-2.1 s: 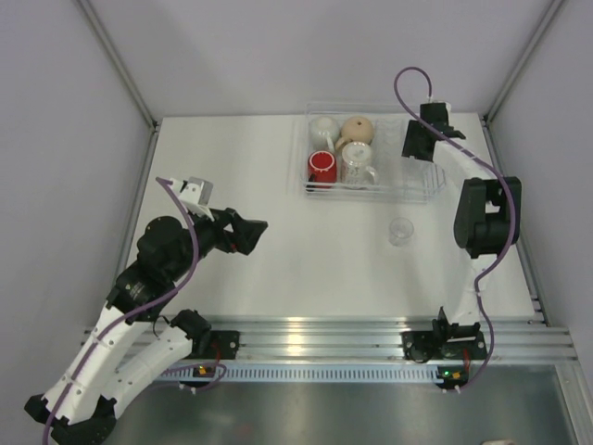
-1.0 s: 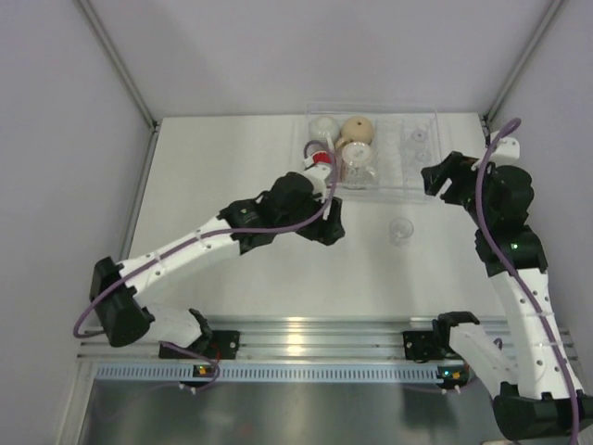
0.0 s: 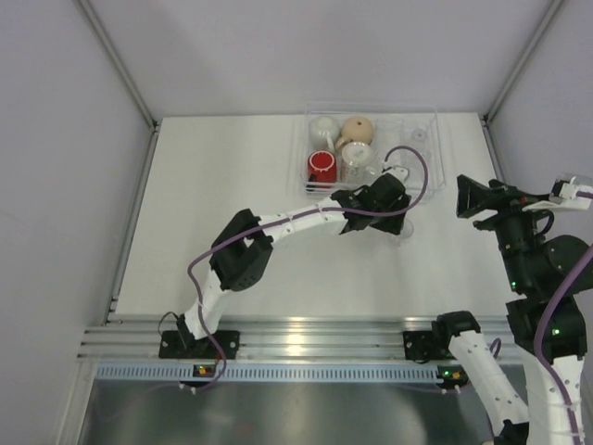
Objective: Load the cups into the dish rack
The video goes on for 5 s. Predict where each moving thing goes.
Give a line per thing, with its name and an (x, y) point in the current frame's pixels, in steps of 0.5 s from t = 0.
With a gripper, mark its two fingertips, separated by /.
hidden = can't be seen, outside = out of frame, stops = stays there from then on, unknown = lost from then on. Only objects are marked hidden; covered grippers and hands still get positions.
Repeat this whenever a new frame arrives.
clear glass tumbler: (400, 232) (396, 234) (378, 227) (338, 212) (306, 206) (290, 203) (281, 194) (279, 189) (278, 190) (275, 192) (275, 194)
robot's left gripper: (384, 221)/(401, 227) (387, 228)/(391, 229) (366, 237)/(367, 237) (318, 198)/(318, 198) (304, 196)/(303, 196) (291, 195)/(290, 195) (285, 182)/(284, 182) (284, 180)/(283, 180) (283, 181)/(282, 181) (280, 184)/(279, 184) (281, 185)/(279, 185)
robot's right gripper: (462, 174)/(491, 178) (464, 176)/(493, 180) (416, 184)/(438, 180) (376, 186)/(394, 179) (329, 200)/(343, 187) (320, 205)/(330, 183) (322, 206)/(331, 171) (299, 202)/(309, 166) (281, 206)/(287, 173) (279, 203)/(283, 177) (275, 199)/(278, 180)

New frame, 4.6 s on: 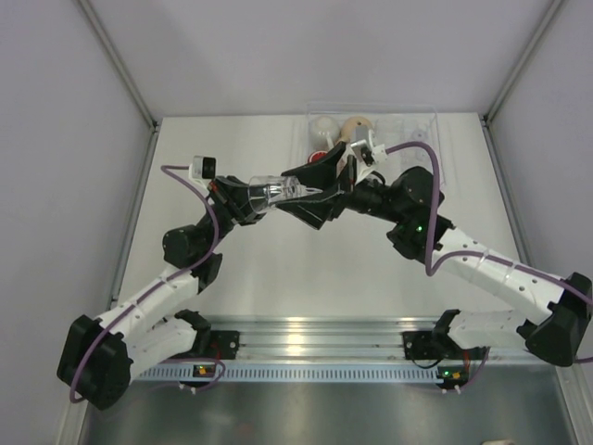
clear glass tumbler: (274, 193) (275, 195) (310, 192) (345, 190) (384, 178) (419, 168) stops
robot's left gripper: (280, 184)/(279, 184) (282, 187)/(279, 187) (296, 195)/(278, 192) (300, 198)/(284, 193) (305, 206)/(299, 202) (286, 203)/(307, 207) (271, 213)/(295, 219) (273, 218)/(295, 225) stops
robot's right gripper: (277, 202)/(281, 176) (275, 200)/(278, 181) (290, 201)/(295, 184) (340, 195)/(349, 181) (374, 173)/(390, 170) (417, 159)/(435, 162) (419, 160)/(436, 163) (416, 167)/(431, 170) (412, 172)/(427, 175) (413, 174)/(429, 177) (410, 174)/(435, 179)

